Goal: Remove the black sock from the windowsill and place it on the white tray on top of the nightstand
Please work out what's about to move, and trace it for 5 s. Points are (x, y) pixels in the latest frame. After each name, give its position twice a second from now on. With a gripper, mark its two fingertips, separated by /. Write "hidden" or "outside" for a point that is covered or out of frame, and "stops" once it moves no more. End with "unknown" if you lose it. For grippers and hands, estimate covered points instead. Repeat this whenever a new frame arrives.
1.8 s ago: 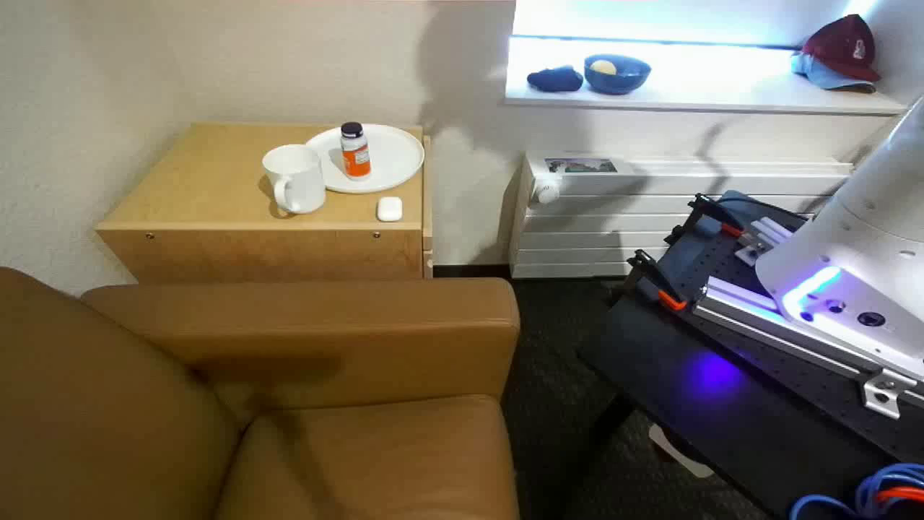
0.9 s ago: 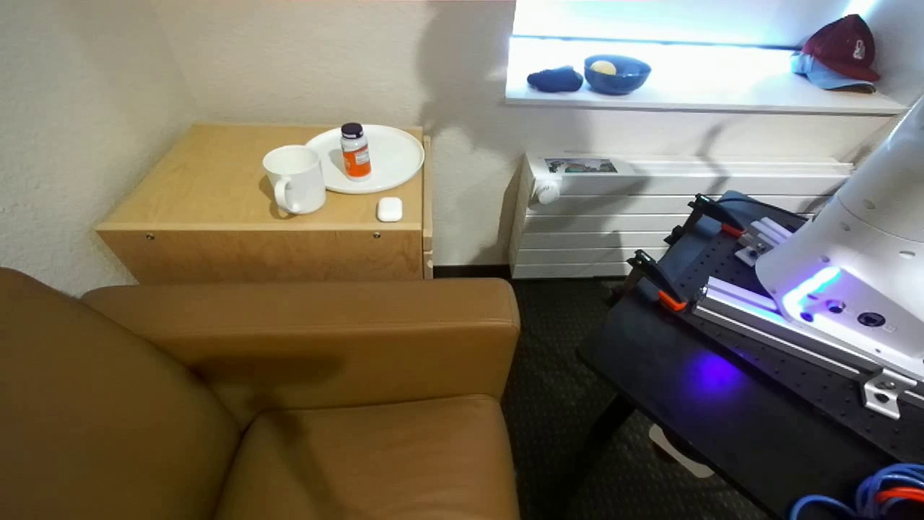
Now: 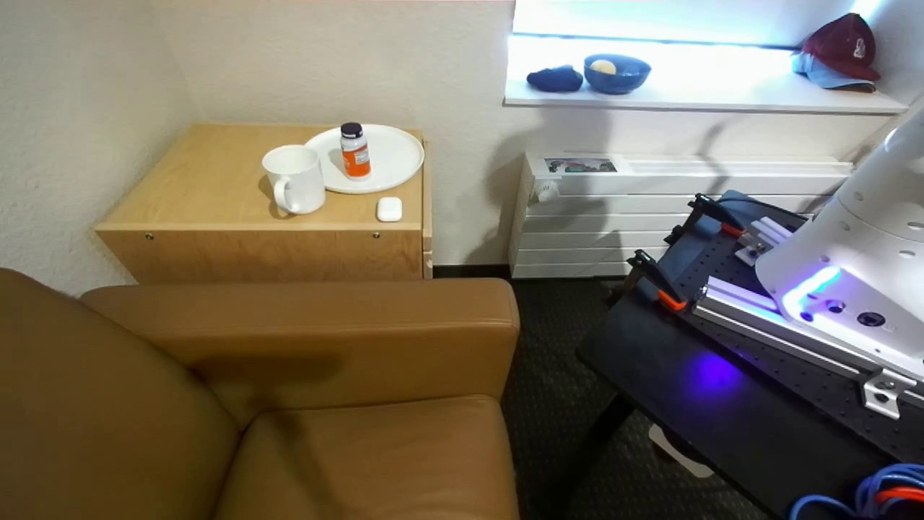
gripper: outside outside outside outside (581, 17)/(570, 2) (580, 29)/(567, 15) (578, 76)/(565, 64) (575, 79)/(564, 67) (563, 84)/(557, 70) (566, 85)/(561, 70) (565, 87)/(561, 77)

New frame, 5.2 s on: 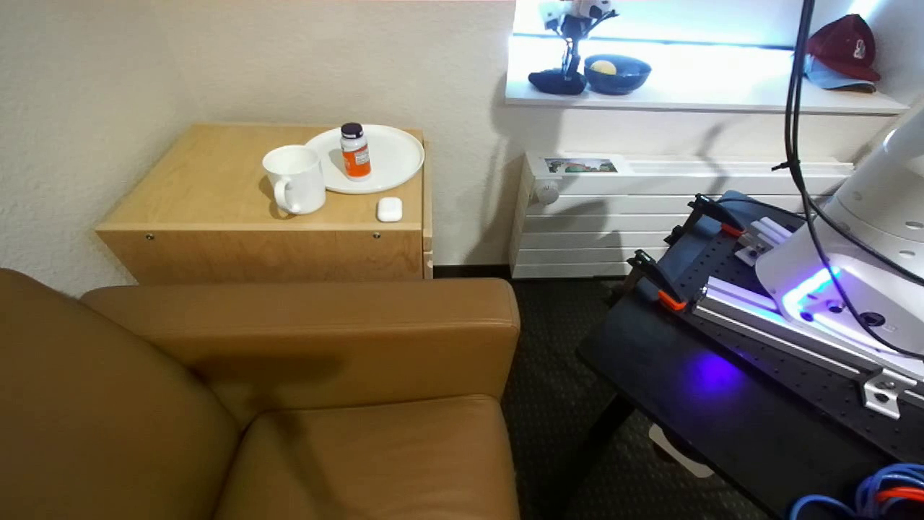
black sock: (557, 82) (557, 82) (557, 78) (598, 41) (608, 39) (585, 41) (522, 42) (510, 43) (439, 56) (411, 65) (385, 73)
gripper: (566, 88)/(563, 80) (564, 90)/(563, 90) (567, 82)/(566, 81) (627, 26)/(625, 25) (638, 12)/(635, 12) (618, 16)/(615, 16) outside outside outside (418, 3)/(414, 2) (393, 25)/(390, 24)

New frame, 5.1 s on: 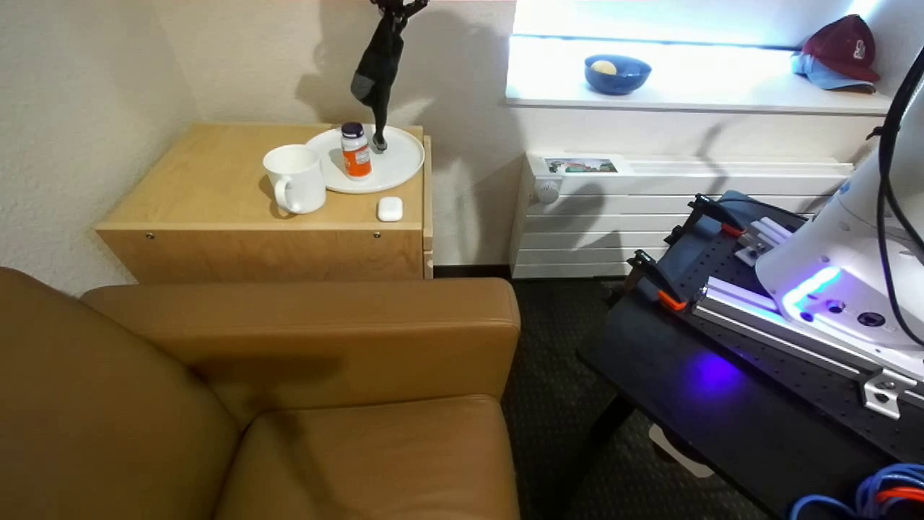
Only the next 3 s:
black sock: (378, 75) (378, 80) (375, 88) (370, 97) (365, 105) (369, 123) (372, 141)
gripper: (389, 28)/(386, 27) (386, 37)/(384, 36) (380, 50)/(377, 48) (371, 55)/(369, 54) (370, 74)/(368, 72) (369, 109)/(366, 107) (382, 132)/(373, 127)

